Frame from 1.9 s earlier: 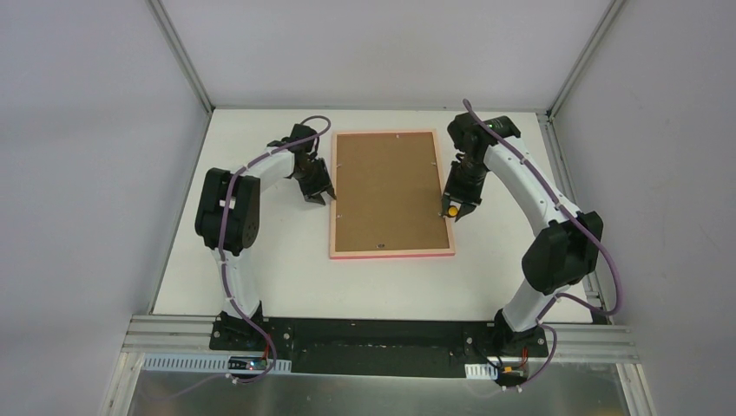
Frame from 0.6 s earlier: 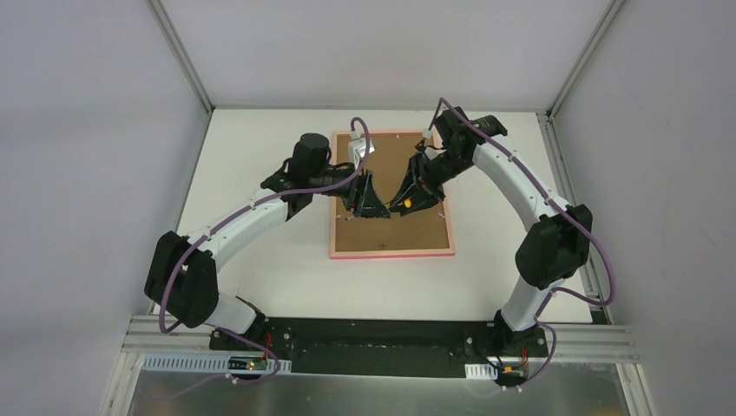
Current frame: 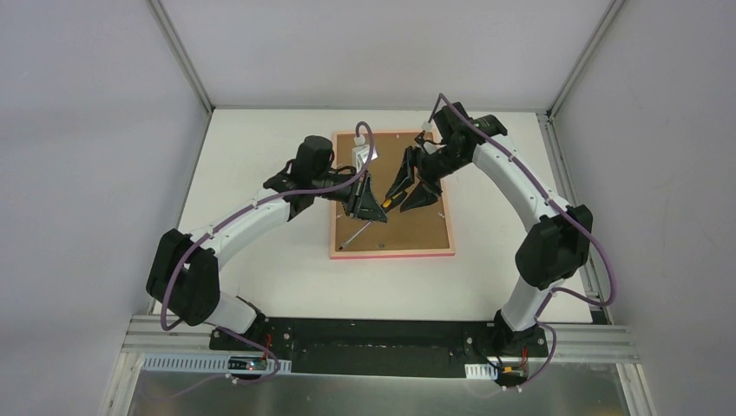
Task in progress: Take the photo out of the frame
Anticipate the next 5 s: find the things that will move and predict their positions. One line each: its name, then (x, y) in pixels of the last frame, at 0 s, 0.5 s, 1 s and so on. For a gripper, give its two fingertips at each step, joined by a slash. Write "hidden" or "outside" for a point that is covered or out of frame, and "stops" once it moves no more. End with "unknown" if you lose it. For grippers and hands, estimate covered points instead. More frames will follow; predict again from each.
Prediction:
yellow and black screwdriver: (373, 219) (378, 202) (381, 203) (431, 195) (447, 186) (449, 184) (450, 185) (450, 188) (451, 190) (445, 197) (453, 194)
robot's left gripper: (387, 214)/(388, 216) (392, 197)/(394, 199) (391, 194)/(397, 197) (322, 201)/(340, 194) (318, 229)/(333, 224) (326, 234)/(335, 231) stops
robot's right gripper: (387, 198)/(400, 209) (387, 182)/(400, 192) (389, 178)/(397, 183) (449, 173)/(458, 178) (456, 163)/(465, 167) (456, 159)/(465, 163) (457, 160)/(465, 164) (457, 166)/(466, 170) (456, 171)/(465, 175) (446, 188)/(455, 193) (458, 179)/(467, 183)

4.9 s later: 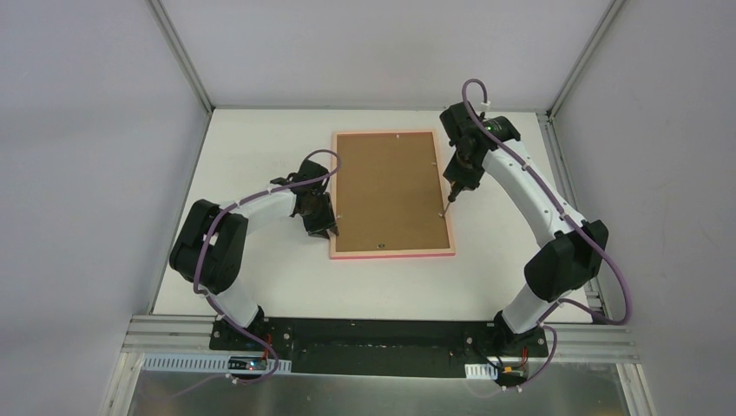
yellow and black screwdriver: (453, 195) (450, 187) (449, 190) (450, 194) (456, 194) (456, 201) (455, 205) (454, 210) (452, 213) (450, 220) (432, 208)
robot's right gripper: (456, 182)/(465, 186) (452, 173)/(461, 177) (451, 179)/(461, 183) (451, 184)/(460, 188) (459, 186)/(467, 192) (457, 195)/(463, 202) (453, 201)/(458, 209) (454, 208)/(460, 216) (451, 212)/(457, 220) (450, 220)/(455, 229) (446, 205)/(451, 213)

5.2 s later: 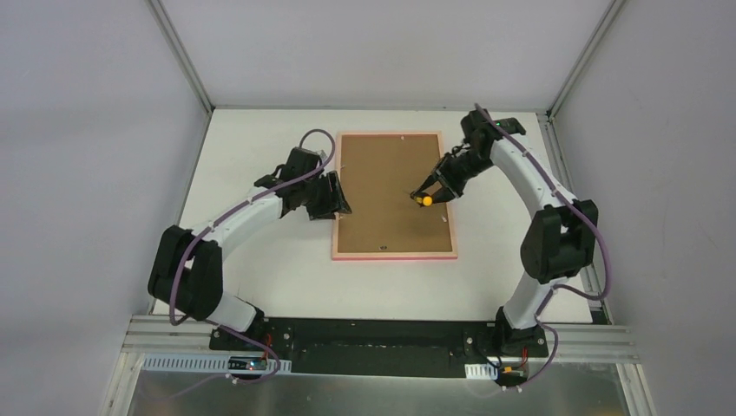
yellow and black screwdriver: (420, 199) (390, 209) (382, 222) (376, 217) (378, 218) (379, 209) (377, 196) (377, 195) stops
robot's left gripper: (336, 215)/(351, 210) (361, 192)/(374, 200) (345, 186)/(357, 172) (353, 224)/(363, 194) (368, 209)/(368, 207) (364, 202)/(365, 200) (368, 190)/(368, 188) stops
robot's right gripper: (415, 197)/(421, 205) (381, 209)/(387, 215) (384, 226)/(391, 229) (370, 219)/(378, 219) (372, 217)/(380, 216) (376, 204)/(405, 210) (377, 180)/(399, 191) (376, 188)/(394, 196) (374, 191)/(391, 199) (375, 191)/(389, 195) (376, 194)/(384, 196)

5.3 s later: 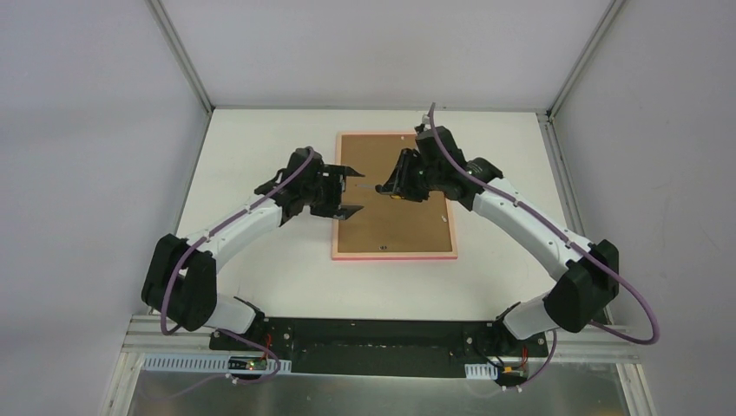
yellow and black screwdriver: (383, 190) (370, 196) (366, 212) (363, 207) (358, 208) (355, 211) (356, 215) (374, 202) (437, 182) (451, 170) (436, 167)
robot's left gripper: (358, 204)/(360, 175) (317, 222)/(334, 207) (328, 236)/(337, 230) (328, 244)/(336, 236) (329, 243)/(336, 237) (328, 246)/(336, 239) (327, 248)/(336, 241) (323, 247)/(337, 237) (327, 239)/(343, 232) (333, 241)/(339, 239) (332, 242)/(338, 240)
robot's right gripper: (383, 191)/(391, 194) (366, 194)/(375, 197) (363, 214)/(372, 213) (365, 209)/(373, 204) (360, 211)/(366, 204) (361, 218)/(366, 210) (367, 226)/(372, 218) (371, 213)/(378, 206) (441, 180)/(451, 182) (448, 170)/(455, 176) (433, 164)/(439, 171)

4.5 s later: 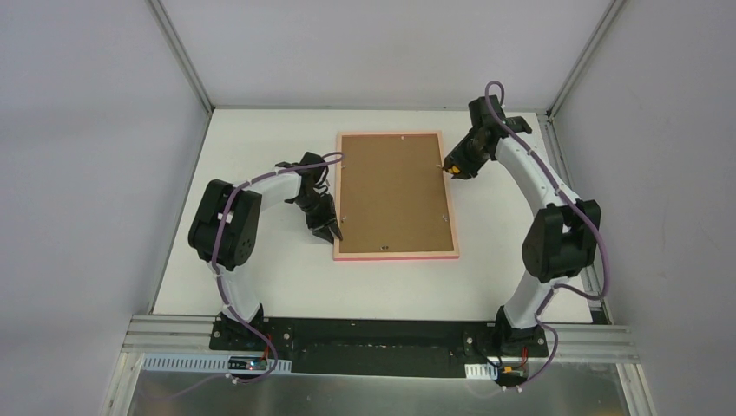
pink picture frame with brown backing: (394, 195) (394, 195) (383, 199) (395, 203) (401, 201) (401, 201) (401, 201) (401, 201) (401, 201) (400, 204) (399, 211)
yellow and black screwdriver: (451, 169) (435, 167) (436, 175) (463, 190) (467, 202) (416, 207) (377, 206) (373, 199) (371, 193) (366, 204) (361, 213)
robot's left gripper: (333, 241)/(339, 239) (332, 242)/(338, 240) (336, 257)/(340, 253) (401, 275)/(412, 261) (365, 248)/(376, 229) (303, 217)/(318, 198) (309, 226)/(321, 212) (309, 217)/(324, 198) (316, 208)/(324, 196) (319, 213)/(322, 209) (319, 228)/(322, 223)
robot's right gripper: (446, 169)/(453, 175) (433, 165)/(439, 172) (428, 174)/(436, 180) (454, 191)/(462, 196) (466, 202)/(475, 207) (407, 205)/(416, 208) (375, 205)/(384, 209) (371, 199)/(379, 204) (369, 187)/(375, 194) (362, 201)/(369, 208) (357, 211)/(365, 218)

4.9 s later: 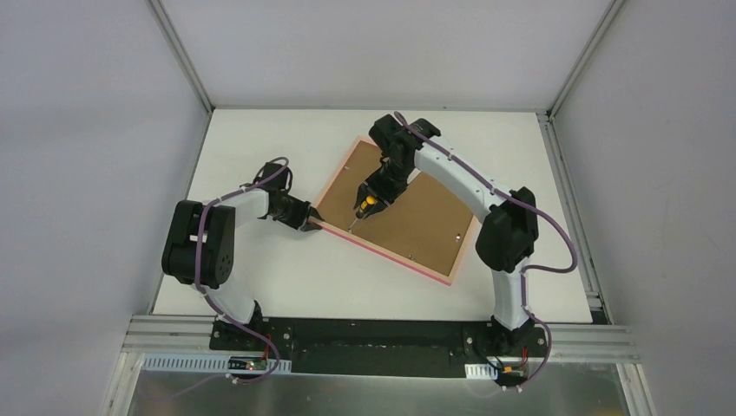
pink picture frame with brown backing: (399, 211) (399, 211) (400, 211) (401, 212) (402, 212) (403, 212) (404, 213) (404, 213) (404, 227) stops
yellow and black screwdriver: (361, 213) (359, 213) (358, 213) (359, 213) (364, 212) (369, 211) (380, 212) (388, 212) (388, 223) (357, 221) (350, 224)
robot's right gripper: (358, 210)/(366, 217) (356, 211)/(363, 218) (353, 209)/(360, 216) (356, 213)/(364, 219) (363, 208)/(372, 213) (375, 201)/(383, 206) (386, 199)/(395, 203) (393, 193)/(403, 196) (391, 208)/(401, 211) (349, 206)/(359, 202) (340, 211)/(348, 205)

